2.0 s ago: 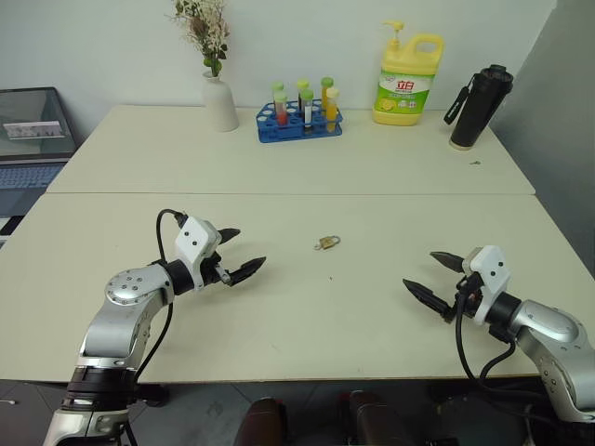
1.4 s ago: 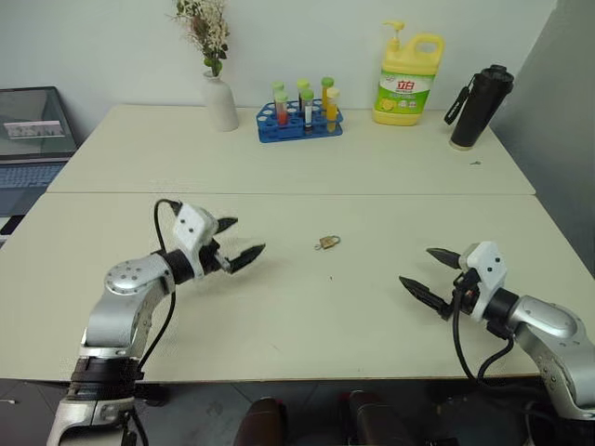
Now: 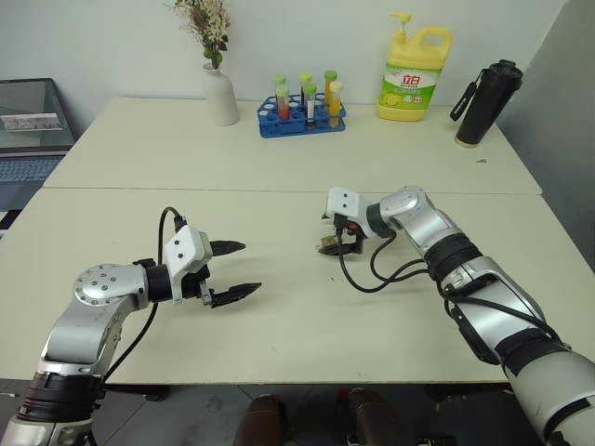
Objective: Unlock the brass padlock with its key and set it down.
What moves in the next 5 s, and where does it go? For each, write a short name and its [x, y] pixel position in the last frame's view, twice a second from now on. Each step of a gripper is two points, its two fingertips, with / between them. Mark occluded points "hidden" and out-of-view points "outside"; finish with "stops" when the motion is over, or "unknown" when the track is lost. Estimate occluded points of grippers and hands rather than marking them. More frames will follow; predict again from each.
brass padlock: [331, 241] [331, 241] [343, 252] [359, 265] [375, 279] [373, 285] [373, 285] [373, 285] [370, 275] [365, 239] [352, 229]
small metal key: [319, 246] [319, 246] [331, 256] [346, 268] [361, 280] [359, 285] [359, 285] [359, 285] [356, 274] [350, 239] [337, 229]
left gripper: [246, 246]/[262, 283] [244, 246]/[262, 283] [253, 246]/[269, 285] [264, 247]/[278, 287] [274, 248]/[287, 289] [279, 254]/[291, 295] [284, 260]/[295, 302] [287, 264]/[297, 306] [288, 255]/[300, 294] [287, 231]/[302, 265] [306, 221]/[321, 252]
right gripper: [322, 217]/[318, 251] [321, 225]/[322, 259] [334, 238]/[333, 266] [350, 255]/[349, 275] [366, 271]/[364, 284] [373, 269]/[363, 300] [377, 271]/[366, 303] [370, 269]/[363, 296] [364, 268]/[363, 281] [358, 231]/[358, 245] [346, 220]/[347, 235]

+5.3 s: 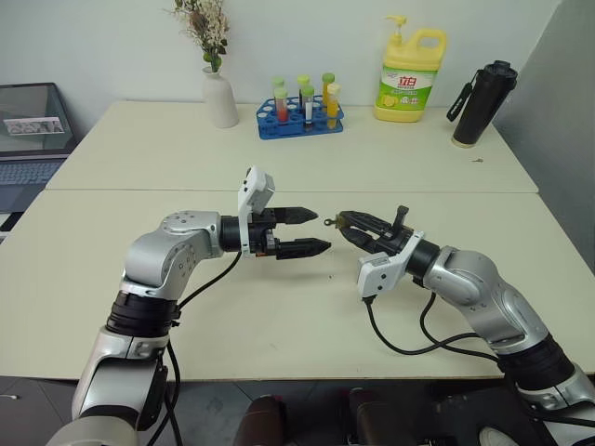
left gripper: [318, 216]/[332, 244] [323, 215]/[332, 235] [329, 220]/[333, 228] [332, 222]/[333, 224] [331, 222]/[332, 225] [333, 222]/[333, 224] [327, 213]/[332, 227] [327, 209]/[335, 229] [334, 213]/[341, 226] stops
right gripper: [339, 214]/[340, 229] [339, 213]/[339, 229] [339, 213]/[339, 229] [338, 214]/[337, 230] [336, 215]/[336, 231] [337, 214]/[337, 231] [338, 213]/[336, 230] [337, 212]/[336, 230] [337, 211]/[337, 230] [341, 209]/[339, 230] [352, 208]/[349, 229]

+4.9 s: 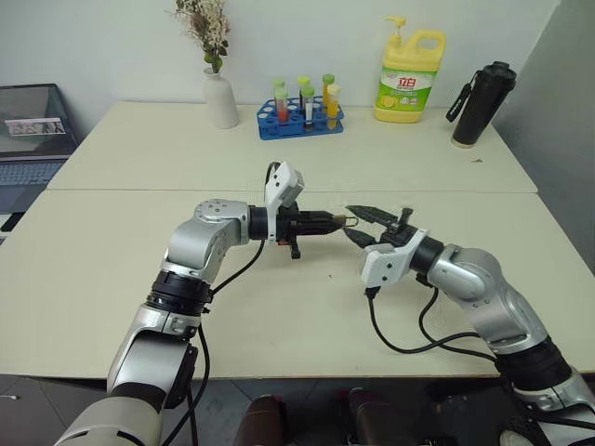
brass padlock: [344, 221] [342, 220] [340, 224] [339, 227] [338, 230] [337, 235] [338, 238] [337, 241] [336, 246] stops
small metal key: [328, 221] [325, 220] [324, 223] [322, 225] [320, 228] [320, 233] [320, 235] [320, 238] [319, 242] stops
left gripper: [337, 217]/[342, 225] [335, 216]/[339, 223] [332, 219]/[337, 227] [331, 221]/[335, 230] [329, 224]/[334, 233] [329, 229]/[334, 238] [331, 230]/[335, 240] [330, 234]/[334, 244] [329, 238]/[333, 248] stops
right gripper: [345, 207]/[343, 229] [358, 220]/[355, 231] [350, 223]/[349, 226] [348, 220]/[348, 223] [347, 226]/[347, 229] [348, 230]/[348, 233] [346, 235]/[346, 238] [345, 240]/[345, 243] [343, 244]/[343, 247] [342, 249]/[341, 253] [351, 259]/[350, 270]

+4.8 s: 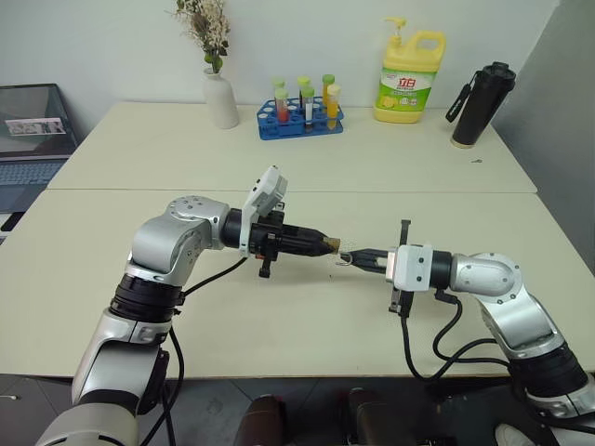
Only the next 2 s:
brass padlock: [337, 249] [336, 252] [336, 263] stops
small metal key: [320, 242] [320, 250] [322, 263] stops
left gripper: [330, 239]/[334, 249] [330, 246]/[334, 253] [332, 258]/[337, 264] [325, 249]/[335, 261] [307, 224]/[316, 244]
right gripper: [341, 254]/[340, 257] [365, 267]/[363, 288] [363, 242]/[354, 289] [364, 247]/[356, 293] [368, 253]/[360, 299]

